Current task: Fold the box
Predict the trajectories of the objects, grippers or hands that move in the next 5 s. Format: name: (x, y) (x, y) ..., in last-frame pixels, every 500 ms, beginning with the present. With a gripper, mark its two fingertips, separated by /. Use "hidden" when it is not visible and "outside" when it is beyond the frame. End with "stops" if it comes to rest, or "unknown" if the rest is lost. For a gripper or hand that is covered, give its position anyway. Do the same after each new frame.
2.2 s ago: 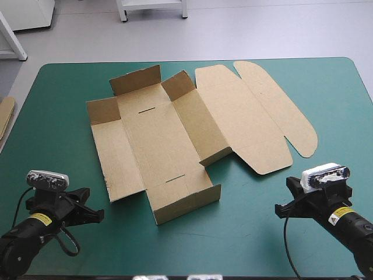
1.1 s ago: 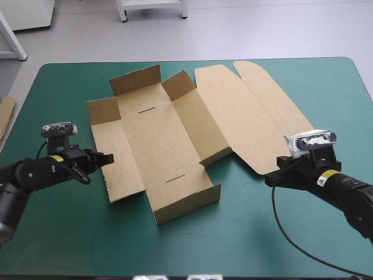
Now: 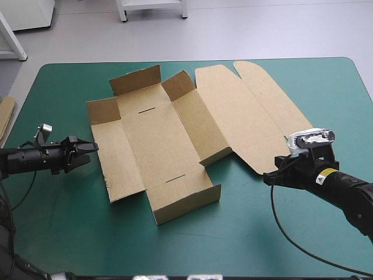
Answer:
brown cardboard box: (198, 134) (198, 134) (198, 134) (199, 133) (200, 134) (192, 148) (184, 161) (180, 172) (184, 175) (179, 172) (177, 174)
left gripper: (98, 146)/(90, 159) (107, 151)/(99, 163) (116, 153)/(110, 164) (121, 148)/(119, 151) (119, 144)/(118, 147) (121, 129)/(119, 132) (122, 114)/(120, 116) (126, 101)/(125, 104) (140, 98)/(139, 101) (142, 94)/(143, 98) (146, 98)/(147, 102)
right gripper: (275, 160)/(278, 156) (274, 160)/(277, 156) (274, 160)/(277, 156) (273, 160)/(276, 156) (272, 160)/(275, 157) (271, 161)/(273, 157) (269, 161)/(272, 158) (268, 161)/(271, 158) (270, 161)/(272, 157) (269, 160)/(272, 157) (264, 152)/(267, 149)

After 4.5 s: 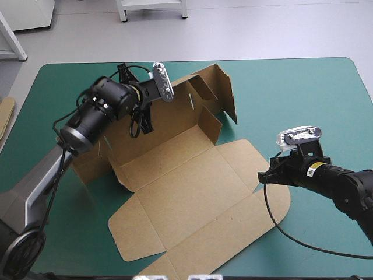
brown cardboard box: (179, 172) (177, 174) (176, 176) (174, 177) (175, 179) (175, 180) (175, 182) (173, 183) (171, 184) stops
left gripper: (142, 94)/(143, 97) (146, 98)/(147, 102) (149, 102)/(150, 106) (153, 106)/(154, 110) (155, 108)/(156, 112) (157, 110)/(158, 114) (158, 112)/(159, 116) (156, 112)/(157, 116) (153, 113)/(154, 117) stops
right gripper: (270, 161)/(272, 157) (264, 152)/(267, 149) (259, 144)/(262, 141) (253, 135)/(256, 132) (243, 114)/(245, 110) (232, 92)/(235, 89) (224, 78)/(226, 75) (222, 85)/(224, 82) (220, 92)/(222, 89) (217, 98)/(219, 95) (217, 110)/(219, 106)

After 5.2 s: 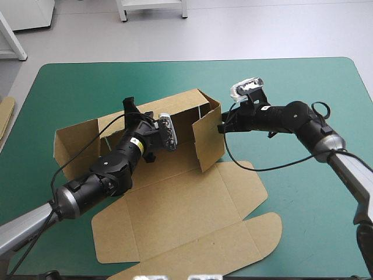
right gripper: (220, 118)/(221, 115) (217, 123)/(218, 120) (213, 130)/(214, 127) (209, 134)/(210, 131) (209, 132)/(210, 128) (217, 102)/(218, 99) (214, 69)/(215, 66) (212, 79)/(214, 75) (211, 93)/(212, 90) (209, 107)/(211, 104) (209, 115)/(211, 112)

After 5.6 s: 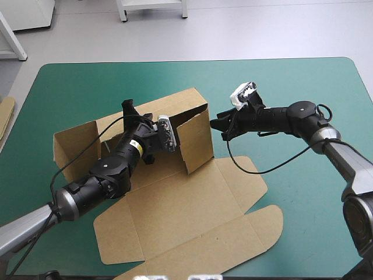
brown cardboard box: (168, 183) (169, 183) (169, 183) (168, 183) (168, 183) (168, 183) (172, 186) (175, 184) (195, 177) (218, 190) (222, 191)
left gripper: (152, 114)/(153, 118) (152, 114)/(153, 118) (152, 114)/(153, 118) (152, 114)/(153, 118) (151, 114)/(152, 118) (151, 114)/(152, 118) (158, 111)/(161, 124) (167, 112)/(172, 130) (162, 116)/(162, 127) (47, 77)/(52, 80) (51, 86)/(58, 97)
right gripper: (210, 125)/(210, 121) (207, 131)/(207, 127) (202, 132)/(203, 129) (195, 134)/(195, 131) (196, 127)/(197, 124) (199, 120)/(203, 117) (198, 118)/(203, 116) (200, 115)/(204, 113) (227, 109)/(231, 106) (249, 113)/(253, 111) (248, 119)/(253, 117)

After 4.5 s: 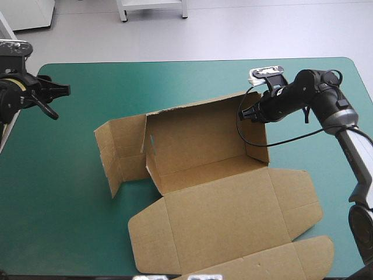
brown cardboard box: (219, 190) (222, 191) (223, 191) (223, 190) (223, 189) (223, 189) (223, 189) (228, 168) (236, 133) (241, 114) (241, 118)
left gripper: (45, 76)/(51, 80) (51, 87)/(58, 97) (54, 90)/(61, 103) (55, 89)/(62, 102) (57, 88)/(64, 101) (57, 88)/(64, 101) (58, 88)/(65, 101) (69, 90)/(75, 101) (88, 94)/(91, 100) (106, 93)/(108, 97) (124, 88)/(125, 92)
right gripper: (249, 113)/(254, 111) (248, 120)/(253, 117) (246, 120)/(252, 118) (243, 117)/(250, 115) (241, 114)/(249, 111) (239, 122)/(251, 117) (241, 124)/(248, 120) (260, 103)/(264, 101) (288, 70)/(292, 67) (302, 51)/(306, 49) (296, 54)/(300, 51)

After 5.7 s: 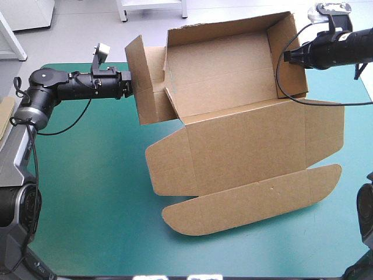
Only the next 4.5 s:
brown cardboard box: (241, 123) (242, 127) (241, 128) (237, 131) (232, 136) (226, 142) (220, 148) (230, 156) (225, 155) (210, 155)
left gripper: (148, 81)/(148, 85) (158, 77)/(158, 80) (166, 77)/(166, 82) (170, 77)/(170, 82) (167, 79)/(168, 84) (162, 83)/(163, 87) (157, 86)/(158, 90) (161, 97)/(162, 101) (154, 94)/(151, 98) (146, 89)/(143, 93)
right gripper: (288, 57)/(292, 55) (286, 60)/(290, 58) (283, 63)/(287, 61) (277, 66)/(281, 64) (267, 70)/(271, 68) (256, 74)/(260, 72) (245, 79)/(249, 77) (246, 81)/(250, 79) (247, 83)/(251, 81) (241, 87)/(245, 85)

